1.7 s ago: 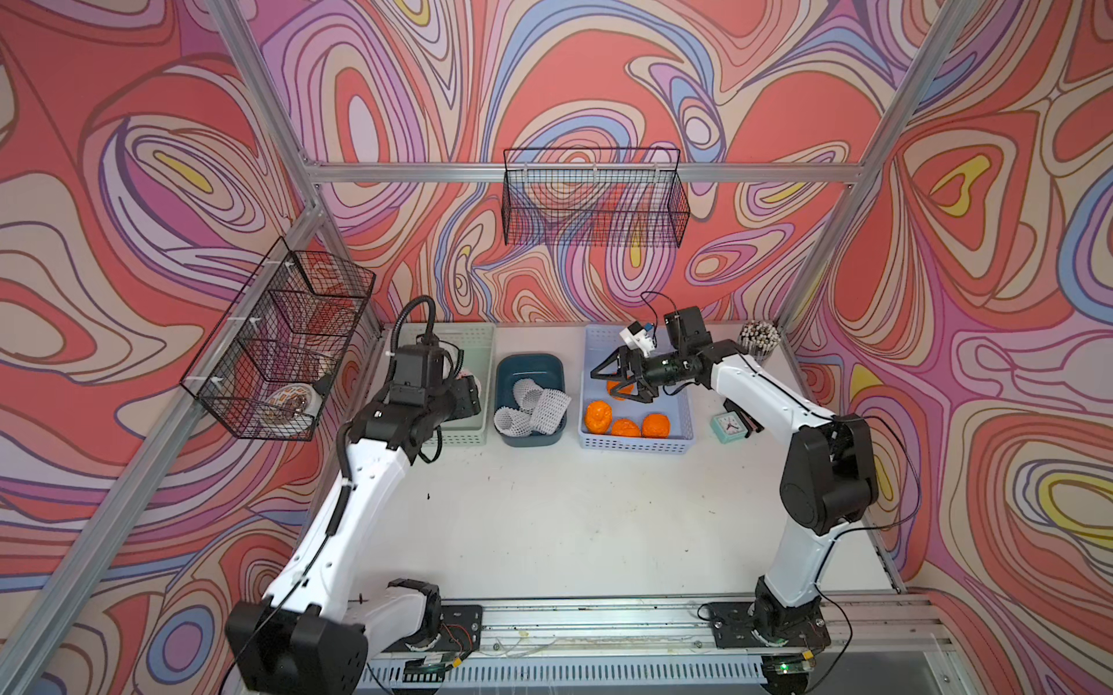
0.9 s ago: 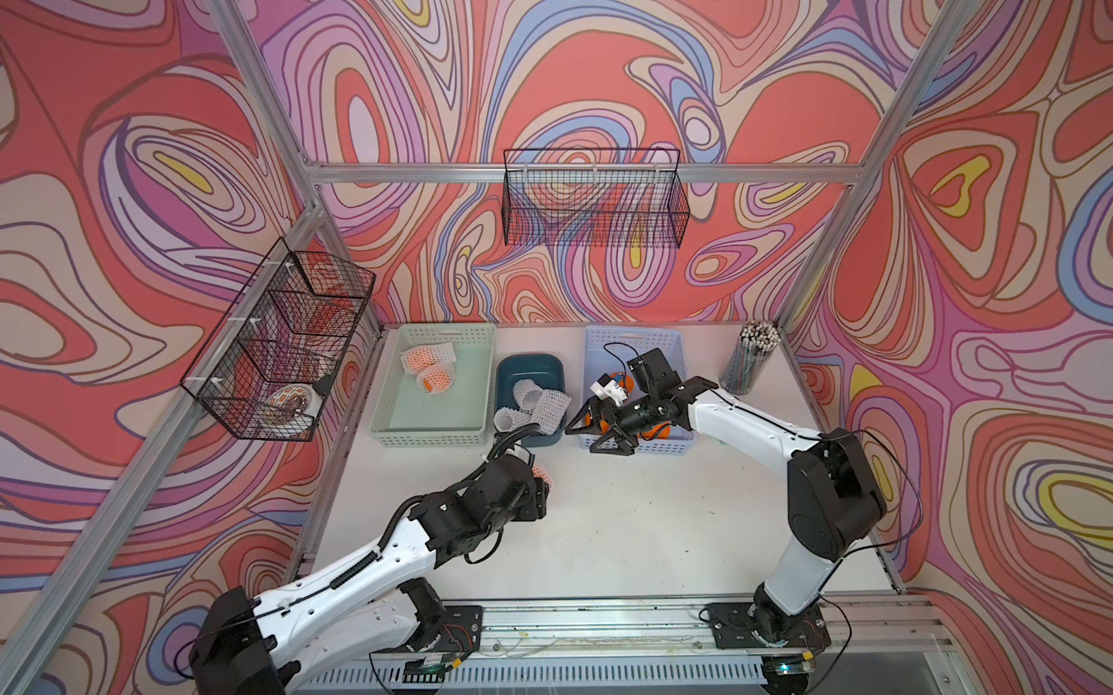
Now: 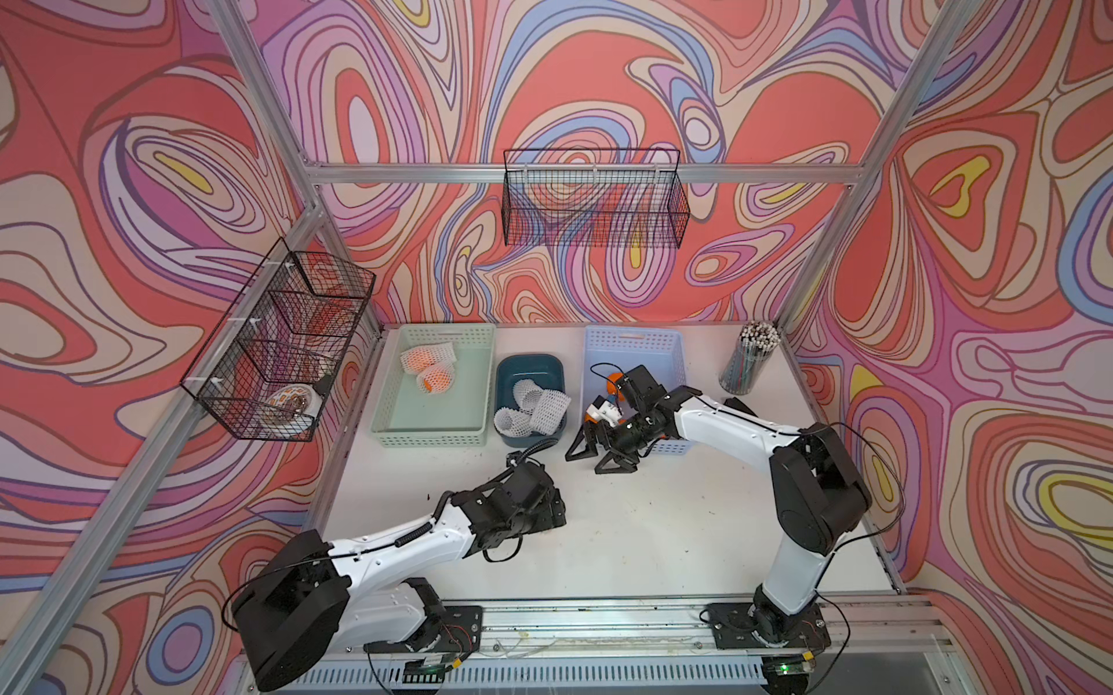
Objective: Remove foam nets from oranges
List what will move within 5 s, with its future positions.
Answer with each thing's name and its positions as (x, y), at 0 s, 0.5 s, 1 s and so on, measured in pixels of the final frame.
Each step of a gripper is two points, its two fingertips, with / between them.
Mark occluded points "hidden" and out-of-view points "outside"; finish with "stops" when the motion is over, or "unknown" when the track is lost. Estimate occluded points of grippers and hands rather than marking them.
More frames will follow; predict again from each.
orange: hidden hidden (550, 517) (549, 512) (543, 510) (534, 505) (527, 501) stops
white foam net: hidden hidden (550, 514) (549, 510) (542, 506) (532, 497) stops
robot's left gripper: (526, 516)/(564, 507) (527, 523)/(562, 506) (523, 523)/(555, 502) (514, 519)/(540, 499) (500, 523)/(526, 505) (496, 525)/(523, 509) (492, 526)/(519, 511) (489, 517)/(516, 503) (495, 511)/(518, 498) (501, 510)/(522, 498) (509, 503)/(525, 494)
robot's right gripper: (567, 459)/(595, 472) (576, 465)/(604, 474) (594, 499)/(618, 499) (564, 538)/(584, 520) (550, 532)/(570, 509) (544, 516)/(557, 500) (537, 508)/(545, 499) (535, 506)/(541, 500) (536, 500)/(540, 497) stops

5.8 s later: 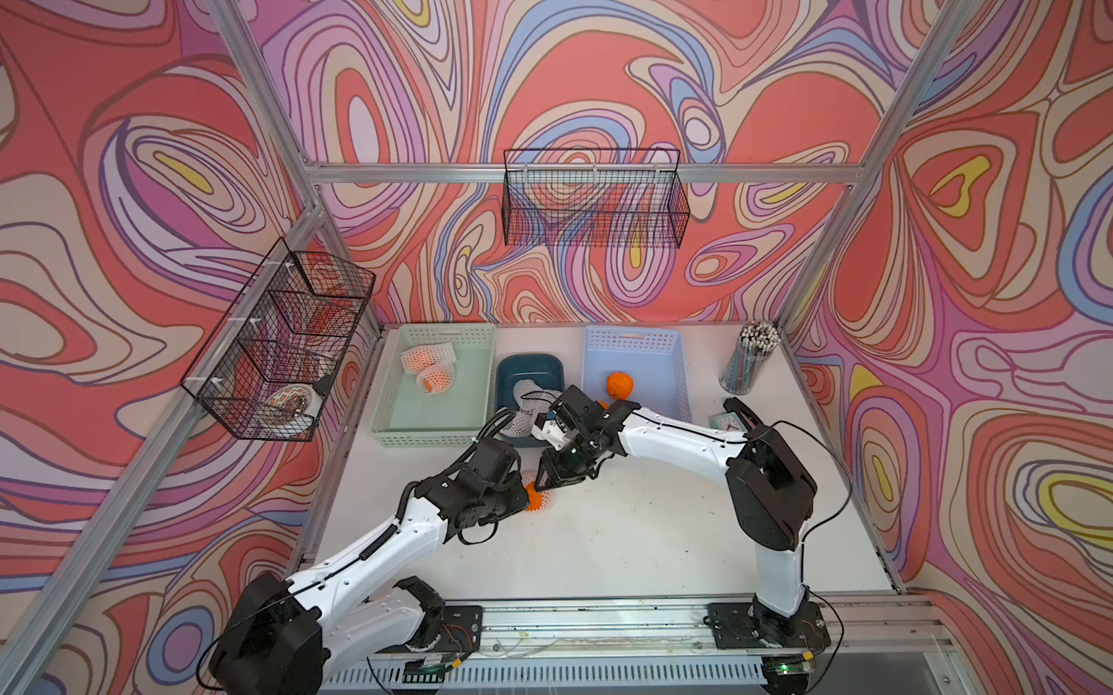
robot's left gripper: (517, 499)/(527, 494) (516, 489)/(528, 483) (504, 504)/(527, 495) (508, 497)/(524, 491) (521, 494)/(522, 494) (533, 485)/(534, 485) (538, 480)/(539, 479) (538, 480)/(538, 479) (537, 480)/(538, 479) (526, 492)/(527, 492) (524, 497)/(525, 496)
robot's right gripper: (536, 489)/(547, 486) (541, 485)/(542, 484) (542, 485)/(543, 485) (542, 486)/(543, 485) (539, 487)/(550, 485) (547, 483)/(548, 483) (546, 476)/(548, 476) (553, 472)/(568, 471) (552, 476)/(565, 475) (545, 480)/(556, 481) (539, 483)/(547, 484)

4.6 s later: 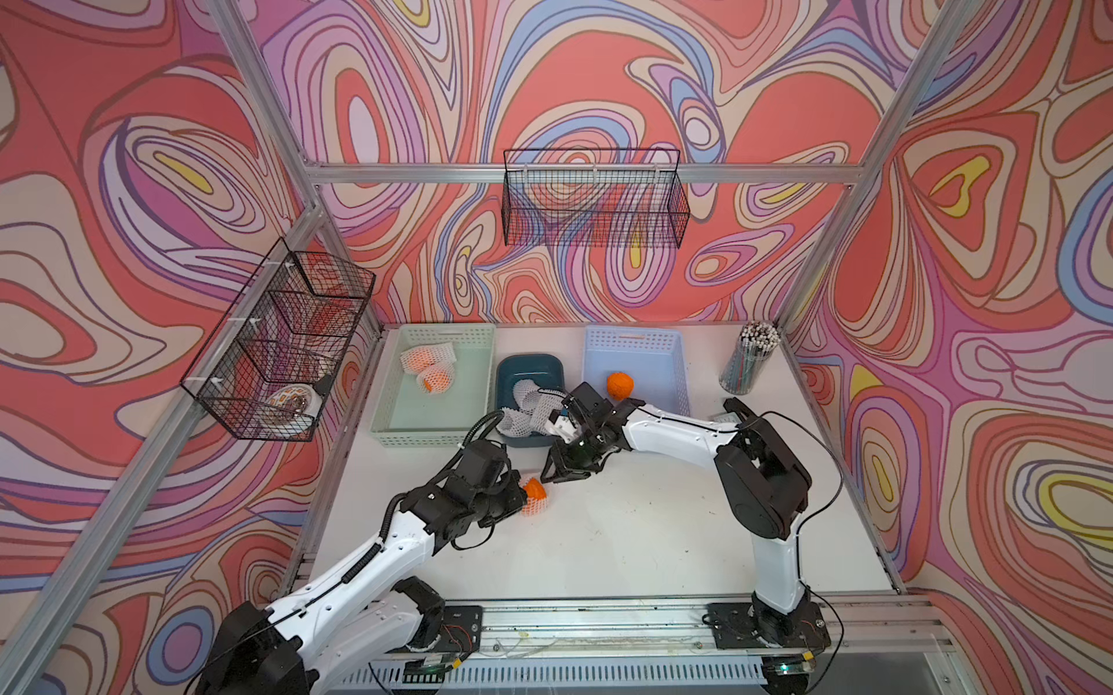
robot's left gripper: (525, 495)/(525, 494) (524, 497)/(525, 496) (528, 486)/(529, 485) (531, 491)/(532, 490) (543, 480)/(543, 479) (544, 483)/(545, 483) (541, 489)/(541, 489) (540, 489)/(540, 489) (541, 484)/(542, 483) (546, 483)/(547, 482) (549, 477)/(549, 477)
robot's right gripper: (542, 480)/(553, 481) (541, 484)/(545, 484) (539, 480)/(540, 480) (538, 478)/(539, 478) (541, 481)/(542, 481) (544, 484)/(545, 484) (543, 474)/(547, 474) (542, 485)/(561, 484) (556, 495)/(576, 485) (545, 504)/(564, 491) (548, 494)/(562, 485)

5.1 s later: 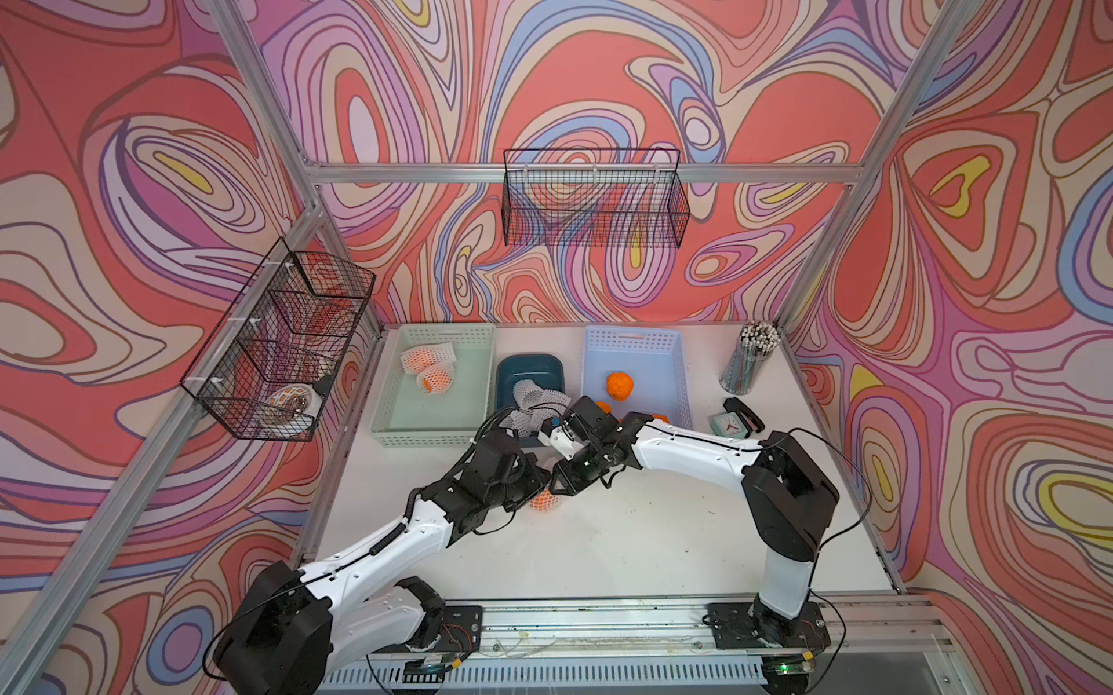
white foam net: (543, 488) (541, 480) (536, 458) (530, 416) (530, 377) (532, 380) (531, 384) (541, 375) (550, 368) stops
robot's left gripper: (550, 476)/(551, 475) (537, 483)/(549, 472) (511, 493)/(532, 474) (476, 484)/(505, 465) (465, 473)/(501, 457) (464, 477)/(500, 461) (463, 478)/(499, 461) (466, 479)/(502, 462) (467, 485)/(503, 468) (454, 494)/(491, 478) (413, 507)/(452, 487)
robot's right gripper: (550, 491)/(559, 486) (548, 477)/(549, 476) (547, 464)/(549, 463) (540, 413)/(543, 413) (539, 381)/(543, 381) (531, 367)/(538, 370) (527, 369)/(549, 377) (540, 366)/(565, 372) (551, 417)/(578, 419) (535, 494)/(568, 485) (525, 498)/(558, 487)

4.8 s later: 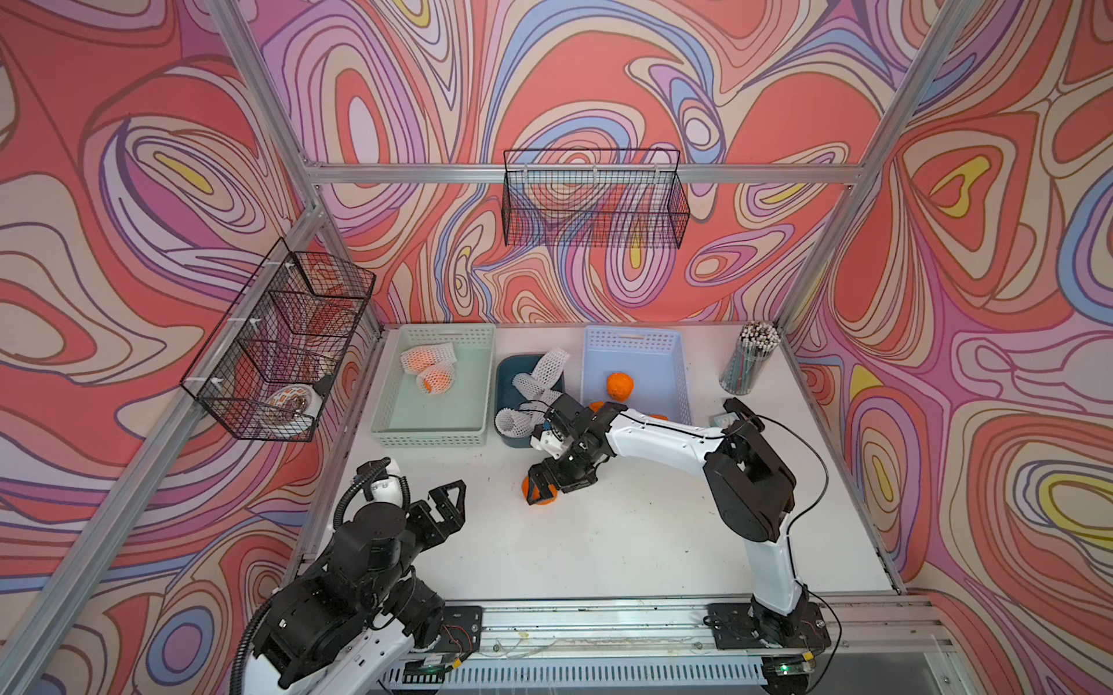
orange: (539, 488) (539, 488) (537, 487) (546, 477) (575, 443) (631, 394) (647, 391) (637, 389) (628, 397) stops
robot's left gripper: (426, 501)/(464, 483) (403, 511)/(442, 490) (400, 500)/(446, 482) (415, 477)/(465, 465) (450, 432)/(498, 423) (457, 420)/(501, 408) (447, 419)/(491, 405) (440, 428)/(484, 412) (424, 431)/(465, 412) (428, 402)/(464, 384) (430, 390)/(462, 374)
robot's right gripper: (530, 501)/(563, 491) (529, 500)/(557, 489) (531, 497)/(554, 488) (536, 488)/(558, 479) (568, 453)/(593, 448) (618, 399)/(642, 400) (635, 393)/(658, 395) (626, 392)/(648, 394) (612, 400)/(639, 406) (612, 383)/(641, 391) (616, 382)/(645, 390)

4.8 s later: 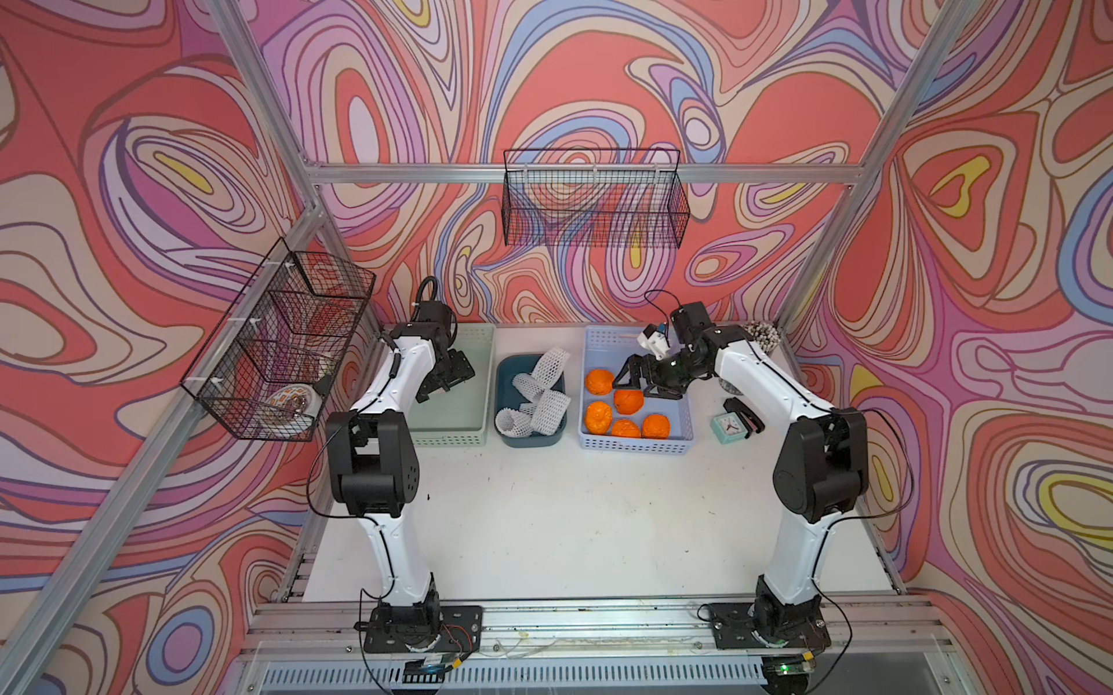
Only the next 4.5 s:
orange in white foam net: hidden (437, 377) (437, 377) (437, 377) (437, 377) (441, 372) (457, 375) (494, 403) (541, 481) (554, 506)
robot's left gripper: (430, 394)/(463, 377) (427, 393)/(459, 377) (428, 385)/(458, 370) (425, 383)/(454, 369) (424, 388)/(447, 378) (426, 387)/(448, 377) (446, 384)/(468, 372) (477, 416)/(503, 404) (518, 496)/(546, 488) (542, 515)/(568, 508)
robot's right gripper: (615, 385)/(644, 394) (618, 385)/(647, 393) (619, 391)/(649, 397) (619, 392)/(649, 397) (620, 395)/(649, 401) (620, 396)/(650, 401) (618, 393)/(647, 400) (621, 402)/(649, 409) (608, 440)/(636, 443) (610, 460)/(640, 463)

